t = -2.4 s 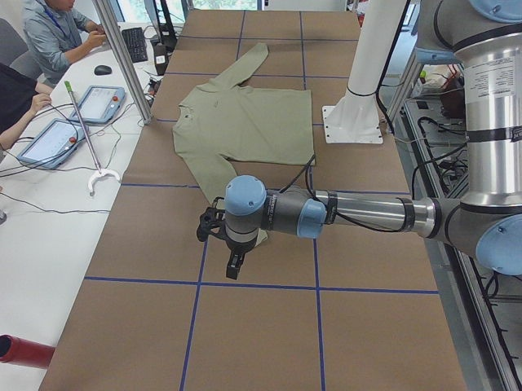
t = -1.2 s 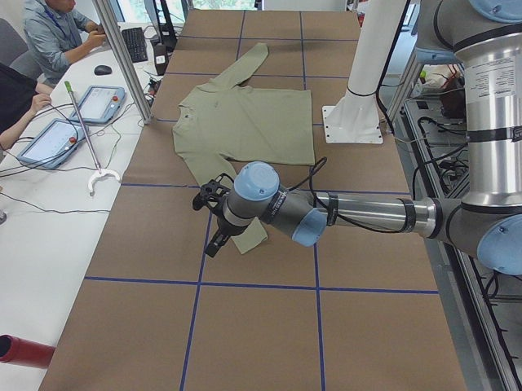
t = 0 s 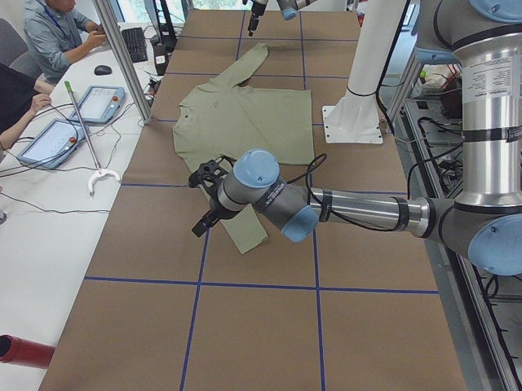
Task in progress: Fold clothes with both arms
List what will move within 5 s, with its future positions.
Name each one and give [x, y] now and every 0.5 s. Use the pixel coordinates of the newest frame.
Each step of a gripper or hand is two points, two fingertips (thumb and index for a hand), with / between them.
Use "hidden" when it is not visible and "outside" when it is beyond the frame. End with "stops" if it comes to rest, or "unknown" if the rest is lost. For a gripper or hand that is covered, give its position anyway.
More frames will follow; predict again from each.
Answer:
hand (person in black) on the left: [46, 95]/[51, 102] [45, 95]/[51, 101] [45, 95]/[51, 101] [44, 94]/[50, 100] [42, 93]/[49, 99] [40, 90]/[47, 96] [36, 86]/[44, 91] [32, 81]/[41, 86] [29, 80]/[38, 84] [27, 82]/[37, 85] [25, 83]/[35, 86]
hand (person in black) on the right: [47, 86]/[53, 90] [46, 86]/[52, 91] [45, 86]/[52, 91] [43, 86]/[50, 91] [41, 85]/[48, 90] [36, 80]/[40, 85] [25, 72]/[25, 75] [15, 63]/[9, 64] [10, 59]/[2, 58] [12, 60]/[4, 60] [16, 63]/[8, 63]
robot's right gripper: [251, 37]/[250, 32] [258, 45]/[258, 41] [259, 46]/[260, 42] [258, 47]/[258, 43] [258, 47]/[258, 44] [259, 47]/[259, 43] [258, 47]/[258, 44] [258, 46]/[258, 45] [256, 44]/[256, 44] [251, 34]/[251, 34] [236, 20]/[236, 20]

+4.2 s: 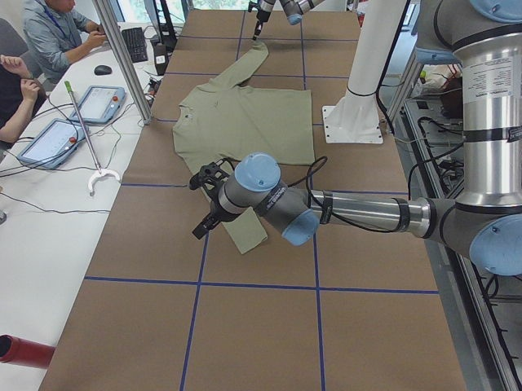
hand (person in black) on the left: [29, 81]/[38, 85] [27, 82]/[36, 85] [23, 83]/[33, 85] [15, 82]/[25, 84] [8, 81]/[16, 83] [6, 80]/[15, 83] [5, 79]/[13, 82] [4, 79]/[12, 83] [4, 80]/[12, 83] [4, 80]/[13, 84] [8, 79]/[17, 82]
hand (person in black) on the right: [10, 59]/[2, 58] [14, 61]/[5, 61] [21, 61]/[14, 60] [38, 53]/[37, 49] [55, 45]/[59, 39] outside outside outside outside outside outside
robot's left gripper: [199, 234]/[221, 214] [199, 234]/[221, 215] [199, 235]/[221, 215] [199, 237]/[220, 217] [198, 241]/[219, 221] [198, 245]/[219, 225] [198, 246]/[219, 226] [198, 246]/[219, 226] [194, 241]/[216, 221] [210, 239]/[226, 217] [237, 235]/[249, 214]
robot's right gripper: [254, 41]/[254, 41] [248, 29]/[248, 29] [231, 18]/[231, 18] [208, 39]/[208, 39] [193, 71]/[193, 71] [208, 93]/[208, 93] [212, 100]/[212, 100] [199, 98]/[207, 91] [192, 84]/[201, 72] [204, 49]/[206, 40] [224, 28]/[222, 20]

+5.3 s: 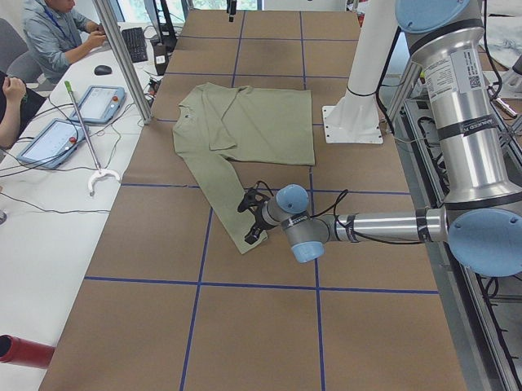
olive green long-sleeved shirt: [240, 134] [240, 134] [240, 134] [240, 134] [240, 134] [240, 133] [240, 130] [242, 128] [243, 125] stops
hand (person in black) on the left: [10, 78]/[20, 81] [26, 81]/[35, 85] [42, 85]/[50, 88] [51, 90]/[59, 94] [57, 95]/[66, 99] [41, 71]/[50, 76] [31, 52]/[41, 57] [40, 46]/[51, 52] [49, 40]/[61, 47] [37, 45]/[49, 51] [36, 49]/[48, 54]
hand (person in black) on the right: [16, 82]/[24, 88] [29, 81]/[36, 88] [42, 80]/[48, 87] [40, 84]/[47, 90] [32, 90]/[41, 95] [33, 73]/[43, 80] [36, 57]/[46, 66] [44, 49]/[55, 58] [53, 40]/[64, 50] [37, 42]/[48, 50] [36, 44]/[47, 51]
robot's left gripper: [247, 238]/[259, 218] [254, 244]/[265, 226] [259, 241]/[266, 231] [260, 241]/[267, 231] [263, 236]/[264, 235] [244, 205]/[245, 205] [210, 155]/[210, 155] [193, 103]/[194, 102] [212, 82]/[212, 81] [236, 84]/[236, 84] [244, 82]/[244, 81]

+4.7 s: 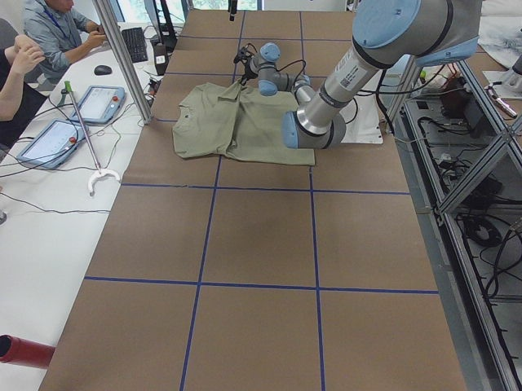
hand (person in black) on the left: [31, 48]/[42, 53] [42, 50]/[54, 55] [52, 53]/[65, 58] [53, 56]/[66, 62] [54, 60]/[67, 66] [54, 62]/[67, 67] [55, 62]/[69, 68] [46, 55]/[59, 60] [31, 44]/[42, 48] [48, 54]/[58, 60] [58, 61]/[67, 67]
hand (person in black) on the right: [29, 42]/[40, 50] [43, 46]/[53, 53] [56, 49]/[66, 55] [58, 52]/[67, 59] [60, 55]/[69, 63] [61, 57]/[70, 65] [62, 58]/[71, 66] [46, 49]/[54, 52] [21, 36]/[27, 32] [48, 45]/[55, 47] [65, 51]/[74, 57]
robot's left gripper: [241, 82]/[242, 82] [241, 83]/[245, 76] [227, 95]/[238, 83] [217, 117]/[230, 105] [217, 132]/[232, 120] [216, 138]/[231, 125] stops
robot's right gripper: [232, 22]/[230, 14] [232, 22]/[230, 14] [232, 30]/[230, 23] [236, 58]/[235, 49] [229, 85]/[229, 74] [228, 103]/[227, 91] [232, 108]/[230, 98] [233, 109]/[232, 100] stops

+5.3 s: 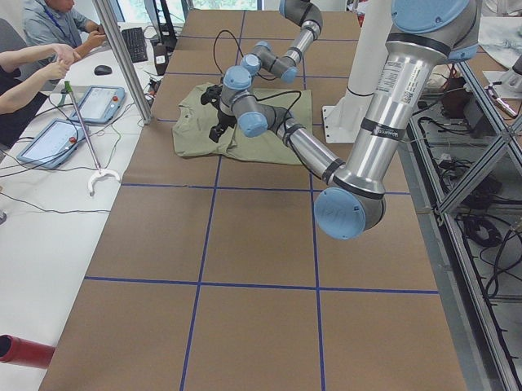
hand (person in black) on the left: [59, 64]/[69, 68] [41, 67]/[51, 71] [26, 70]/[36, 74] [17, 73]/[27, 76] [13, 73]/[24, 76] [14, 71]/[24, 75] [16, 77]/[28, 81] [21, 84]/[33, 90] [26, 89]/[37, 97] stops
hand (person in black) on the right: [69, 53]/[80, 59] [50, 67]/[59, 73] [33, 78]/[40, 84] [24, 79]/[31, 85] [18, 76]/[25, 81] [14, 69]/[22, 74] [13, 70]/[22, 75] [28, 75]/[38, 79] [50, 79]/[60, 80] [51, 80]/[60, 81] [42, 79]/[50, 82]
robot's left gripper: [216, 141]/[231, 128] [216, 141]/[231, 128] [217, 141]/[232, 128] [217, 140]/[232, 127] [217, 139]/[231, 126] [225, 137]/[236, 121] [264, 137]/[268, 118] [296, 151]/[294, 134] [308, 161]/[305, 148] [312, 162]/[309, 149] [313, 165]/[310, 152]
robot's right gripper: [235, 107]/[235, 106] [231, 101]/[231, 101] [225, 90]/[225, 90] [226, 88]/[226, 87] [228, 91]/[225, 83] [239, 83]/[237, 72] [271, 80]/[272, 73] [292, 81]/[294, 77] [295, 81]/[297, 78] stops

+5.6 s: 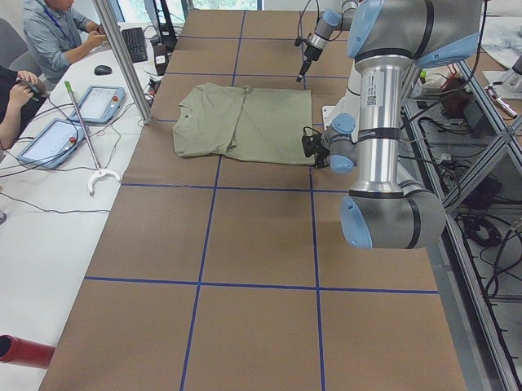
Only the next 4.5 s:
olive green long-sleeved shirt: [245, 123] [245, 123] [245, 123] [244, 122] [244, 122] [244, 121] [244, 121] [249, 119] [253, 116] [258, 113]
hand (person in black) on the left: [22, 86]/[33, 93] [27, 85]/[37, 92] [32, 85]/[42, 90] [34, 82]/[44, 88] [37, 79]/[47, 85] [39, 76]/[50, 81] [38, 69]/[48, 73] [35, 64]/[46, 69] [33, 60]/[43, 65] [31, 55]/[41, 61]
hand (person in black) on the right: [30, 78]/[38, 83] [35, 81]/[44, 86] [39, 85]/[49, 90] [30, 80]/[40, 85] [22, 75]/[31, 79] [16, 72]/[25, 76] [37, 80]/[43, 85] [36, 78]/[42, 84] [34, 76]/[41, 82] [32, 75]/[39, 81]
robot's left gripper: [314, 166]/[312, 154] [314, 162]/[312, 157] [313, 158]/[313, 158] [313, 150]/[313, 150] [313, 148]/[313, 148] [314, 148]/[313, 148] [314, 148]/[314, 148] [314, 147]/[314, 147] [316, 133]/[316, 133] [331, 96]/[331, 95]
robot's right gripper: [298, 83]/[300, 79] [298, 83]/[300, 79] [299, 84]/[302, 81] [304, 88]/[309, 85] [307, 93]/[312, 89] [307, 94]/[312, 89] [307, 95]/[311, 90] [307, 94]/[309, 93] [307, 82]/[307, 81] [314, 55]/[314, 55]

